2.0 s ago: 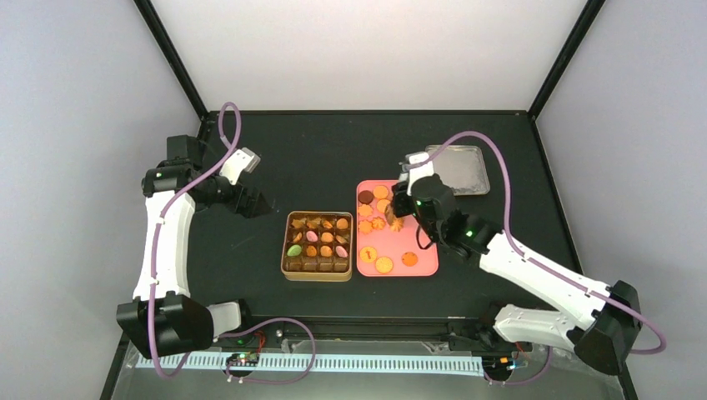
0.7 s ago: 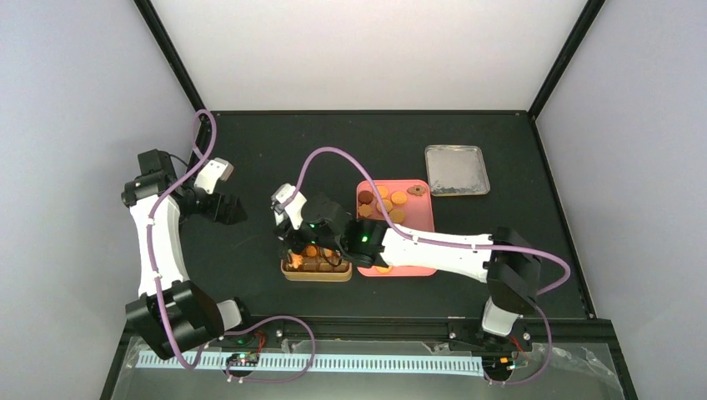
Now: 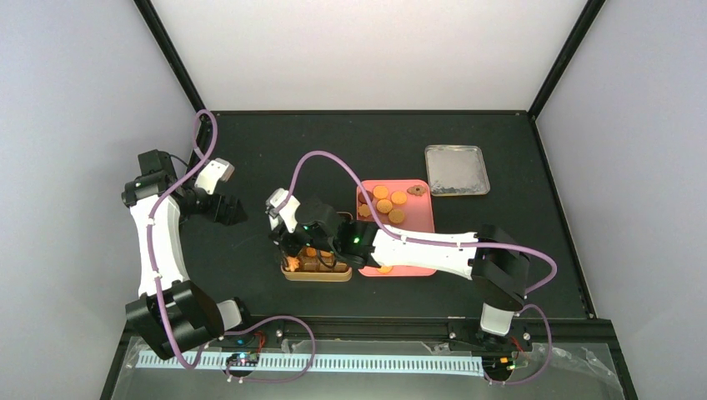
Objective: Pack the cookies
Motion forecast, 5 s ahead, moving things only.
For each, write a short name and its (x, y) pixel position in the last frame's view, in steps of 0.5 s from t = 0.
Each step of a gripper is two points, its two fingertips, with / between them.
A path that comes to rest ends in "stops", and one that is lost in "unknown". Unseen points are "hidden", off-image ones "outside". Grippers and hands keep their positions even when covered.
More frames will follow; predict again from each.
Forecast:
metal tongs with white handle: (282, 235) (290, 224) (323, 218) (380, 222) (408, 228) (410, 231) (408, 231) (411, 229) (412, 221) (396, 213) (347, 208)
left gripper: (243, 222)/(247, 217) (243, 222)/(247, 217) (246, 225)/(251, 220) (257, 252)/(262, 247) (267, 266)/(271, 261) (275, 267)/(279, 263) (279, 265)/(284, 260) (271, 244)/(275, 240) (265, 238)/(270, 234) (261, 234)/(265, 230) (257, 235)/(262, 231)
right gripper: (276, 238)/(286, 235) (285, 226)/(296, 225) (316, 218)/(329, 218) (374, 222)/(387, 223) (402, 229)/(415, 229) (403, 232)/(416, 232) (402, 230)/(413, 231) (404, 229)/(415, 229) (406, 221)/(416, 221) (391, 215)/(400, 214) (343, 211)/(351, 208)

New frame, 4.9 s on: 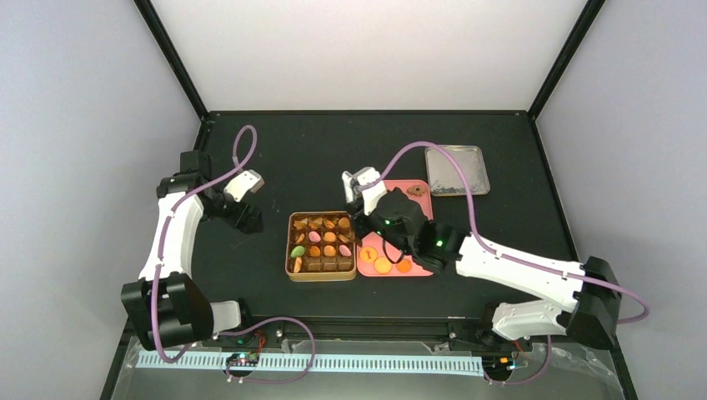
metal tongs with white handle: (353, 208) (348, 206) (383, 217) (403, 230) (404, 235) (400, 240) (402, 241) (393, 233) (350, 223) (304, 233) (322, 217)
round orange cookie: (404, 265) (404, 265) (404, 265) (404, 265) (404, 265) (404, 265) (404, 265) (392, 256) (351, 246) (314, 260) (311, 265)
right gripper: (349, 210)/(358, 208) (343, 207)/(354, 205) (376, 216)/(388, 216) (396, 229)/(409, 229) (397, 235)/(410, 235) (394, 240)/(406, 240) (396, 240)/(407, 240) (387, 232)/(397, 233) (346, 223)/(355, 223) (299, 233)/(309, 231) (317, 216)/(328, 215)

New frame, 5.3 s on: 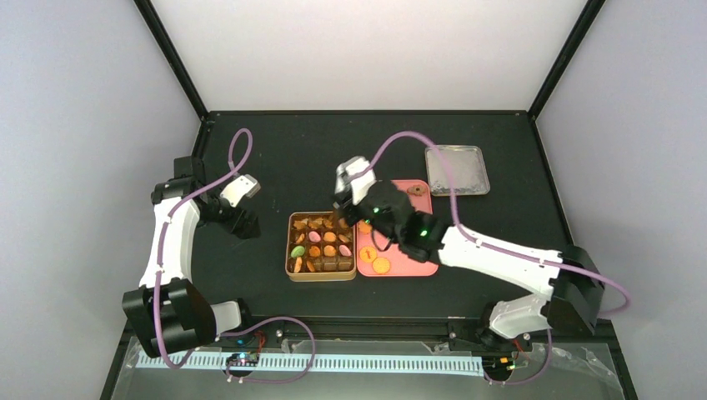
metal tongs with white handle: (341, 200) (367, 191) (374, 196) (376, 197) (379, 195) (379, 191) (378, 187) (373, 182) (377, 192) (377, 193) (366, 176)
orange swirl cookie: hidden (378, 223) (378, 223) (381, 221) (383, 220) (382, 221) (381, 221) (381, 221) (388, 231) (400, 245) (401, 245)
left gripper: (255, 239)/(260, 234) (256, 239)/(260, 235) (256, 240)/(261, 236) (256, 241)/(260, 236) (255, 241)/(259, 236) (254, 241)/(259, 236) (254, 241)/(258, 237) (254, 243)/(258, 238) (254, 243)/(258, 238) (261, 235)/(265, 230) (287, 226)/(292, 219)
right gripper: (336, 199)/(347, 200) (362, 187)/(374, 188) (368, 192)/(379, 191) (370, 193)/(380, 192) (373, 192)/(383, 190) (373, 190)/(383, 188) (372, 187)/(383, 185) (367, 185)/(378, 183) (370, 196)/(381, 193) (371, 195)/(381, 195) (360, 175)/(368, 180)

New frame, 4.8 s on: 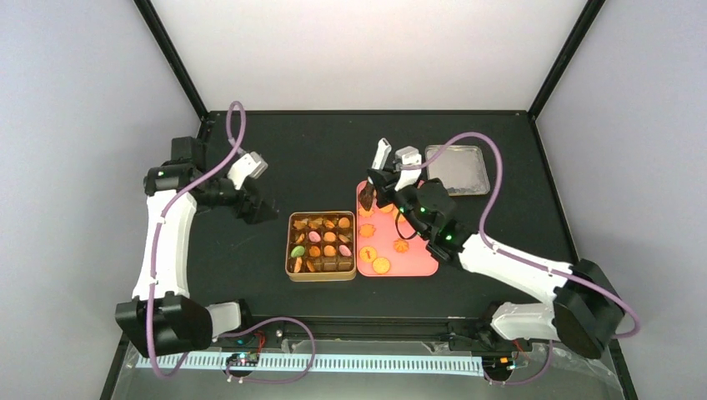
metal tongs with white handle: (374, 175) (352, 182) (340, 195) (331, 200) (331, 198) (331, 198) (329, 203) (330, 207) (331, 208) (329, 209) (345, 204)
left gripper: (273, 221)/(277, 214) (307, 234)/(313, 225) (313, 244)/(322, 228) (320, 244)/(329, 231) (324, 243)/(331, 234) (320, 242)/(325, 235) (312, 243)/(318, 238) (309, 246)/(315, 240) (307, 246)/(314, 240) (305, 246)/(313, 238) (297, 239)/(307, 231)
right gripper: (369, 173)/(378, 178) (346, 179)/(353, 186) (334, 193)/(339, 200) (325, 198)/(330, 205) (323, 197)/(328, 203) (325, 196)/(329, 203) (325, 199)/(327, 209) (326, 203)/(326, 213) (326, 204)/(326, 214) (325, 204)/(325, 213) (338, 204)/(342, 206)

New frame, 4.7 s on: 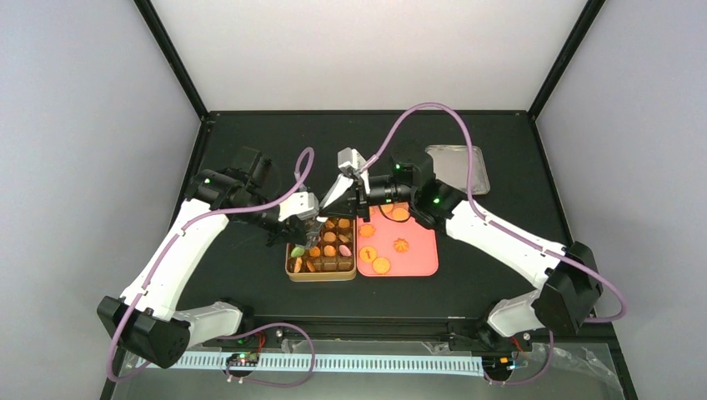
metal tongs with white handle: (328, 209) (359, 200) (380, 203) (380, 208) (381, 212) (382, 209) (374, 205) (341, 229) (336, 240) (342, 240) (385, 217)
scalloped orange cookie: (367, 231) (367, 231) (367, 231) (367, 233) (368, 237) (369, 235) (360, 230) (331, 254) (330, 261) stops
left gripper: (304, 245)/(313, 238) (291, 234)/(303, 225) (280, 226)/(294, 217) (278, 225)/(293, 217) (277, 225)/(292, 217) (277, 225)/(291, 216) (274, 225)/(289, 215) (269, 223)/(284, 213) stops
right gripper: (325, 204)/(325, 213) (349, 204)/(357, 200) (370, 203)/(378, 209) (371, 208)/(379, 214) (371, 214)/(380, 219) (371, 211)/(380, 216) (364, 207)/(372, 211) (331, 232)/(339, 236) (325, 242)/(334, 246) (330, 240)/(340, 247) (376, 218)/(386, 225)

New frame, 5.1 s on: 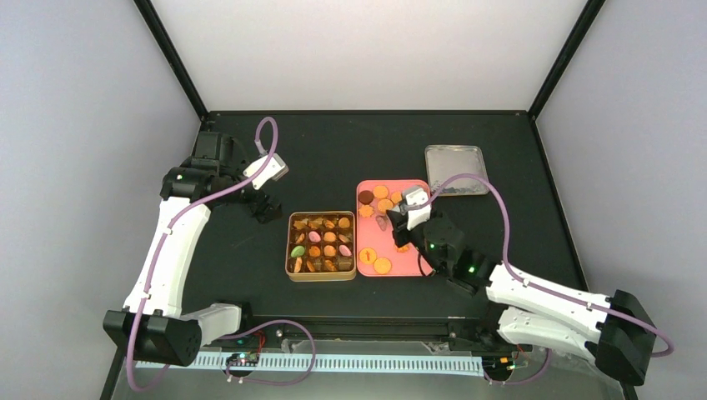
metal tongs with white handle: (397, 211) (399, 217) (401, 223) (402, 227) (395, 221) (379, 219) (345, 240) (344, 240) (368, 217) (396, 215) (401, 225)
orange swirl cookie: (401, 245) hidden hidden hidden hidden (373, 234) (345, 260) stops
right gripper: (388, 212)/(398, 219) (391, 216)/(402, 222) (394, 220)/(405, 224) (395, 224)/(405, 227) (389, 218)/(398, 222) (374, 217)/(382, 221) (339, 241)/(349, 241) (337, 243)/(348, 242) (362, 216)/(374, 218) (385, 207)/(400, 207) (392, 201)/(410, 201)

